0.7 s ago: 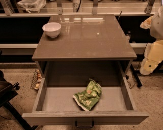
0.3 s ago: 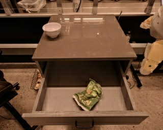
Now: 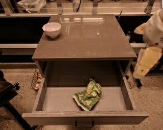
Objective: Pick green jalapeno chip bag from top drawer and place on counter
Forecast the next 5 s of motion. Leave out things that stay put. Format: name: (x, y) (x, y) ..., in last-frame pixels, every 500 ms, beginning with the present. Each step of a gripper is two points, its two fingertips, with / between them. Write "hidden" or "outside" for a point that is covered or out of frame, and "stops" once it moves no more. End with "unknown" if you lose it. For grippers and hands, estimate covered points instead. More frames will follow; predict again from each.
green jalapeno chip bag: (88, 95) (88, 95) (88, 95) (88, 95) (88, 95) (87, 96) (87, 96) (87, 96) (88, 88) (91, 73) (95, 50)
robot gripper: (137, 76)/(135, 31) (117, 88)/(118, 50) (106, 94)/(109, 61) (99, 99)/(104, 69) (92, 103)/(98, 77) (89, 103)/(90, 88) (87, 101)/(87, 93) (87, 100)/(87, 93) (89, 91)/(88, 84) (91, 75)/(91, 68) (94, 53)/(94, 43)

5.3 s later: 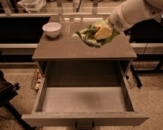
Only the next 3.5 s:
green jalapeno chip bag: (97, 34) (102, 22) (103, 17) (102, 17) (102, 19) (101, 16) (99, 22) (98, 29)
robot gripper: (95, 37)/(96, 27) (98, 24)/(100, 14) (99, 19)/(100, 9) (98, 18)/(100, 9) (99, 19)/(100, 11) (98, 16)/(100, 9) (96, 17)/(99, 11) (96, 18)/(98, 13)

